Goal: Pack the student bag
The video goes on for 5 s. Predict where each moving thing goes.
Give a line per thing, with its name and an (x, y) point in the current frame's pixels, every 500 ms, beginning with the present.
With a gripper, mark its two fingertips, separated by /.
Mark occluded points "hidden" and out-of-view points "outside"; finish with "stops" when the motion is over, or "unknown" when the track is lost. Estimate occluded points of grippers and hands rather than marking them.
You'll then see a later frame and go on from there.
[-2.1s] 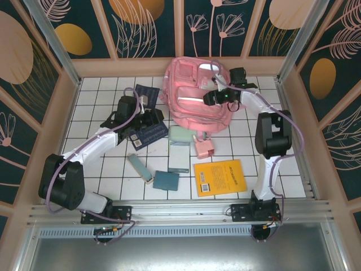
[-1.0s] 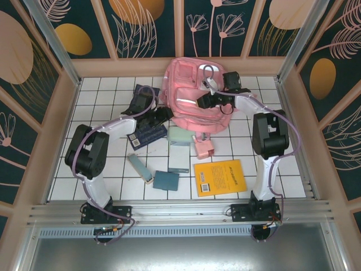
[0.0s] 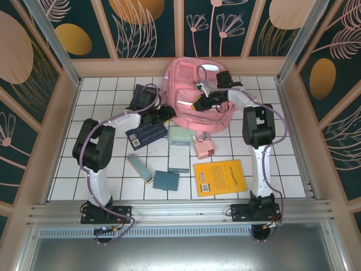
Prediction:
pink backpack: (199, 95) (199, 94) (203, 91) (210, 89) (215, 94) (221, 98) (222, 100) (219, 100) (215, 99) (212, 100) (215, 96)
light blue stapler: (140, 168) (140, 168) (140, 168) (140, 168) (140, 168) (140, 168) (142, 167) (144, 153) (160, 121) (192, 96) hidden
pink pencil sharpener: (204, 148) (204, 148) (203, 149) (202, 150) (203, 151) (203, 153) (203, 154) (202, 155) stops
mint green case: (186, 134) (186, 133) (185, 134) (186, 134) (188, 135) (190, 135) (190, 137) (188, 139) (186, 141) (185, 143) (185, 139)
grey-blue calculator: (179, 158) (179, 158) (179, 158) (179, 158) (179, 158) (178, 158) (178, 159) (177, 161) (176, 163) stops
robot's left gripper: (170, 119)/(175, 115) (169, 117)/(174, 113) (153, 83)/(160, 79) (151, 90)/(159, 87) (131, 127)/(145, 118) (129, 161)/(141, 151) (134, 167)/(143, 158) (139, 162)/(141, 160) (153, 105)/(156, 103) (191, 89)/(193, 87) (217, 83)/(218, 80)
robot's right gripper: (191, 107)/(193, 105) (192, 104)/(192, 104) (205, 56)/(205, 56) (223, 47)/(223, 47) (224, 67)/(225, 67) (226, 69)/(226, 69) (223, 72)/(223, 72) (222, 73)/(222, 73) (219, 70)/(219, 70) (221, 65)/(221, 65) (217, 62)/(218, 62)

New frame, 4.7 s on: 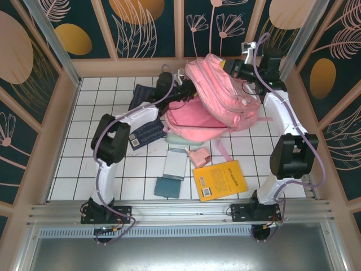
pink backpack: (213, 99) (215, 94) (217, 92) (220, 92) (223, 92) (223, 93) (223, 94) stops
pink pencil sharpener: (200, 157) (200, 157) (200, 157) (200, 157) (200, 157) (200, 157) (200, 157) (200, 157) (199, 156) (201, 144) (206, 116)
robot's left gripper: (201, 87)/(203, 84) (220, 85)/(223, 80) (217, 88)/(224, 79) (191, 82)/(201, 74) (171, 128)/(187, 124) (190, 140)/(206, 146) (194, 144)/(207, 155) (195, 149)/(208, 159) (195, 152)/(206, 161) (199, 147)/(207, 154) (191, 104)/(201, 105)
robot's right gripper: (221, 63)/(221, 63) (219, 59)/(219, 59) (222, 57)/(222, 57) (238, 55)/(238, 55) (240, 58)/(240, 59) (240, 61)/(240, 62) (241, 63)/(241, 63) stops

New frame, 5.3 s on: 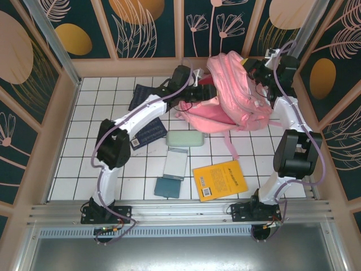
pink backpack: (226, 95) (226, 93) (222, 94) (221, 94) (223, 92) (226, 92) (235, 90) (239, 93) stops
mint green case: (185, 138) (185, 138) (185, 138) (185, 138) (185, 138) (185, 138) (185, 138) (190, 137) (187, 130) stops
robot's left gripper: (206, 95)/(215, 93) (215, 92)/(221, 87) (225, 93)/(232, 85) (224, 99)/(234, 91) (173, 90)/(190, 82) (161, 108)/(181, 108) (172, 130)/(188, 142) (181, 128)/(195, 141) (179, 124)/(195, 130) (180, 126)/(197, 129) (180, 120)/(198, 124)
robot's right gripper: (242, 62)/(242, 62) (242, 57)/(242, 57) (232, 57)/(232, 58) (233, 58)/(233, 58) (247, 56)/(247, 56) (250, 58)/(250, 58) (268, 58)/(268, 58) (271, 60)/(271, 60) (270, 60)/(270, 60) stops

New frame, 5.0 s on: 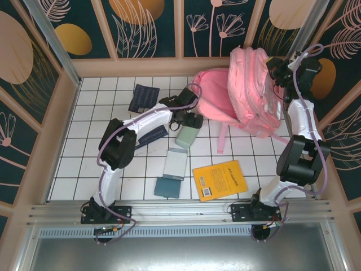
pink backpack: (239, 94) (237, 95) (236, 96) (236, 96) (235, 97) (235, 97) (223, 93) (212, 90) (217, 89) (219, 89) (212, 92)
mint green case: (189, 132) (191, 133) (190, 133) (193, 115) (197, 97) (200, 80) hidden hidden hidden hidden hidden
robot's left gripper: (180, 120)/(198, 124) (182, 129)/(199, 134) (183, 133)/(197, 137) (177, 125)/(188, 127) (166, 108)/(178, 108) (198, 83)/(208, 80) (216, 95)/(224, 90) (221, 99)/(231, 90) (216, 93)/(227, 85) (199, 96)/(212, 89) (172, 99)/(190, 95)
robot's right gripper: (267, 60)/(267, 61) (265, 62)/(265, 62) (264, 62)/(264, 62) (263, 62)/(263, 62) (260, 62)/(260, 62) (253, 59)/(253, 59) (234, 53)/(234, 53) (232, 49)/(232, 49) (237, 48)/(237, 49) (241, 49)/(241, 50) (240, 50)/(241, 50)

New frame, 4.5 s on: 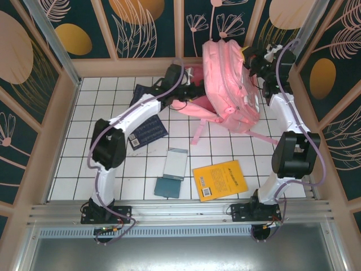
pink backpack: (219, 89) (212, 92) (204, 94) (206, 93) (209, 92) (219, 98) (225, 100) stops
teal wallet: (168, 187) (168, 187) (168, 187) (168, 187) (168, 187) (168, 187) (168, 187) (168, 187) (169, 181) (171, 171) (173, 161)
grey-blue calculator: (175, 164) (175, 164) (175, 164) (175, 164) (175, 164) (175, 164) (175, 164) (175, 164) (177, 159) (181, 150) (184, 141)
robot's left gripper: (198, 96)/(212, 89) (172, 99)/(190, 96) (178, 98)/(194, 95) (175, 92)/(192, 88) (155, 123)/(174, 121) (145, 126)/(164, 122) (139, 132)/(159, 128) (127, 130)/(146, 122) stops
robot's right gripper: (242, 49)/(242, 50) (240, 50)/(240, 50) (219, 53)/(219, 53) (231, 56)/(231, 56) (231, 54)/(231, 55) (223, 67)/(225, 68) (206, 78)/(219, 80) (166, 163)/(170, 159) (163, 187)/(163, 186) (163, 191)/(164, 191) (164, 165)/(167, 162)

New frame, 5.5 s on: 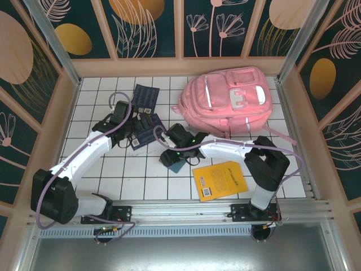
teal wallet: (173, 161) (172, 161) (171, 161) (171, 156) (174, 142) (171, 139) (170, 139) (166, 134) (163, 131) (173, 135) (177, 138)
robot's left gripper: (128, 130)/(146, 121) (128, 130)/(146, 121) (128, 130)/(146, 121) (127, 132)/(145, 123) (149, 136)/(161, 129) (159, 134)/(167, 128) (165, 134)/(169, 130) (163, 128)/(164, 127) (157, 124)/(160, 123) (158, 124)/(162, 122) (156, 128)/(164, 125)
robot's right gripper: (165, 160)/(174, 154) (170, 168)/(185, 158) (168, 173)/(183, 160) (171, 169)/(182, 161) (172, 148)/(184, 141) (167, 149)/(178, 142) (166, 149)/(177, 142) (168, 143)/(184, 132) (198, 93)/(213, 93) (204, 88)/(214, 91) (205, 93)/(213, 95)

